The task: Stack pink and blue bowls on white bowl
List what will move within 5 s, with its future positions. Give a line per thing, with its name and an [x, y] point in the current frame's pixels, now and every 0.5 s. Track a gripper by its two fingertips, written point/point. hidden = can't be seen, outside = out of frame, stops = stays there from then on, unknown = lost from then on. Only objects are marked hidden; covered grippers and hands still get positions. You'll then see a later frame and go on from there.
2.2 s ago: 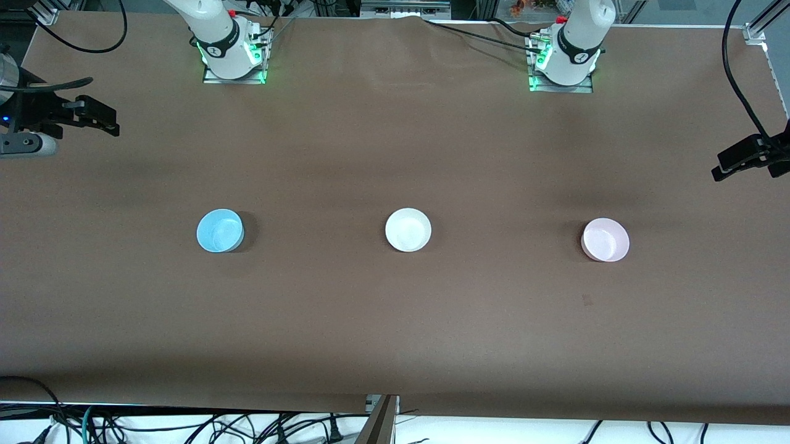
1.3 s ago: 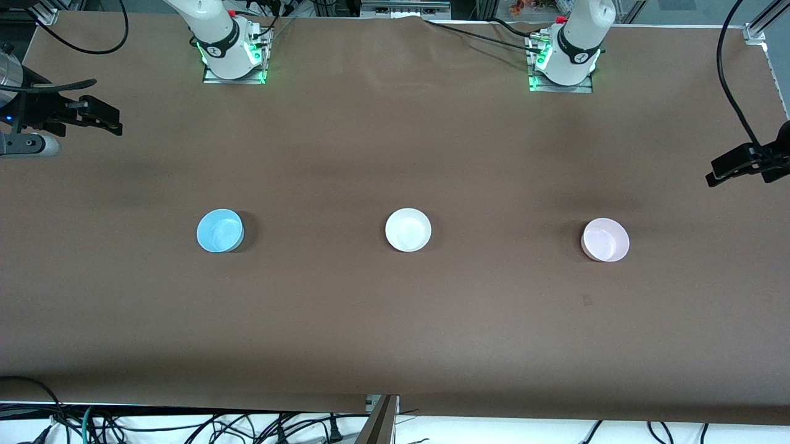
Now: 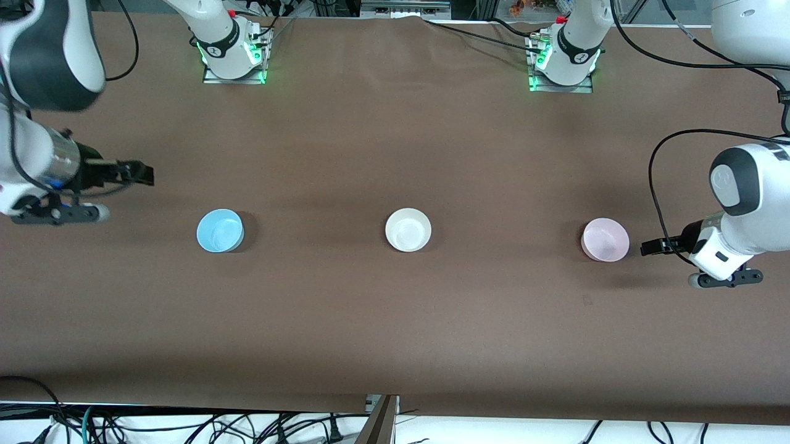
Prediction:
blue bowl: [220, 231] [220, 231] [220, 231] [220, 231] [220, 231] [220, 231] [220, 232] [227, 240] [236, 234] [249, 234] [261, 236]
pink bowl: [605, 239] [605, 239] [605, 239] [605, 239] [605, 239] [605, 239] [605, 239] [607, 239] [608, 240] [601, 258] [540, 265]
robot's left gripper: [643, 252]/[678, 248] [634, 245]/[667, 241] [623, 241]/[654, 237] [611, 238]/[640, 235] [613, 237]/[636, 234] [615, 237]/[634, 235] [623, 237]/[634, 235] [626, 236]/[631, 236] [630, 239]/[631, 239] [623, 255]/[623, 254] [559, 257]/[560, 257]
robot's right gripper: [100, 180]/[147, 179] [131, 216]/[173, 215] [156, 241]/[192, 241] [165, 246]/[195, 245] [180, 248]/[208, 244] [184, 246]/[210, 241] [196, 243]/[205, 242] [204, 243]/[205, 243] [212, 239]/[213, 239] [226, 239]/[227, 239] [238, 239]/[239, 239]

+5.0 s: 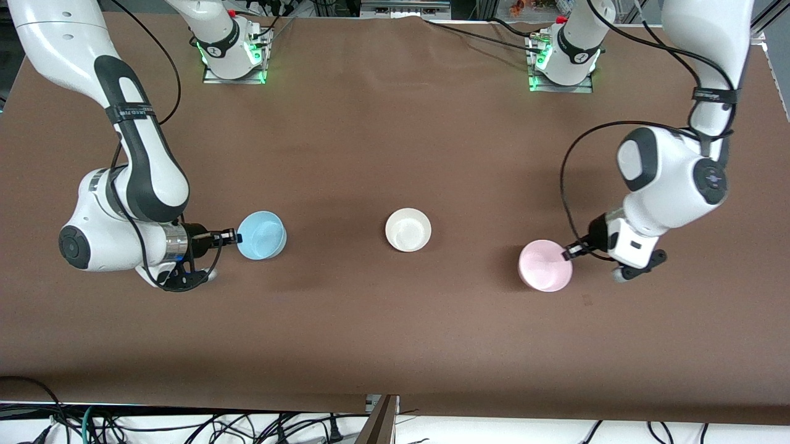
blue bowl: [260, 236] [264, 236] [264, 236] [264, 236] [264, 236] [264, 236] [267, 234] [270, 233] [273, 233] [276, 233] [306, 231]
pink bowl: [544, 265] [483, 258] [438, 243] [418, 232] [413, 228] stops
robot's left gripper: [564, 257]/[564, 257] [498, 247]/[498, 246] [449, 228]/[449, 227] [431, 217]/[432, 217] [425, 213]/[426, 212] [420, 208]/[421, 208] [420, 208]/[421, 207] [418, 211]/[419, 211] [419, 212]/[420, 212] [417, 218]/[423, 211] [428, 230]/[434, 223]
robot's right gripper: [237, 239]/[238, 239] [241, 239]/[242, 239] [241, 239]/[242, 239] [241, 239]/[242, 239] [241, 239]/[242, 239] [241, 239]/[242, 239] [244, 238]/[245, 238] [248, 237]/[248, 237] [248, 237]/[248, 237] [253, 236]/[254, 236] [282, 232]/[283, 231]

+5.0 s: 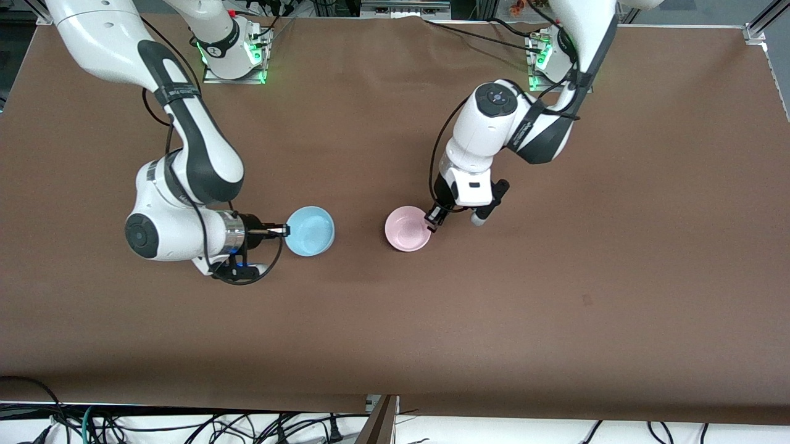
blue bowl: [309, 231] [372, 231] [386, 229] [399, 228] [405, 226] stops
robot's left gripper: [430, 230]/[436, 223] [482, 236]/[488, 227] [591, 234]/[598, 224] [640, 224]/[651, 214] [642, 219]/[655, 211] [649, 209]/[663, 202] [646, 191]/[664, 185] [655, 165]/[678, 162] [665, 150]/[696, 152] [674, 151]/[710, 154] [667, 153]/[718, 156]
robot's right gripper: [286, 231]/[287, 231] [347, 227]/[348, 227] [378, 225]/[379, 225] [381, 224]/[382, 224] [387, 219]/[388, 219] [385, 220]/[386, 220] [385, 219]/[386, 219] [382, 219]/[388, 219] [357, 226]/[385, 228] [254, 228]/[292, 223] [171, 183]/[218, 177]

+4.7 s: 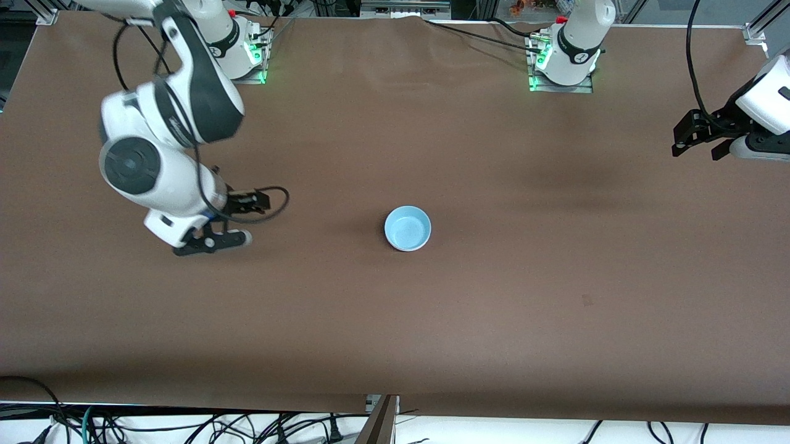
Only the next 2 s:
robot's left gripper: [674, 152]/[711, 155] [664, 156]/[715, 157] [668, 171]/[718, 172] [672, 186]/[724, 187] [675, 198]/[728, 198]
robot's right gripper: [218, 217]/[260, 210] [122, 165]/[173, 163] [60, 142]/[112, 144] [67, 136]/[118, 138] [69, 132]/[119, 133]

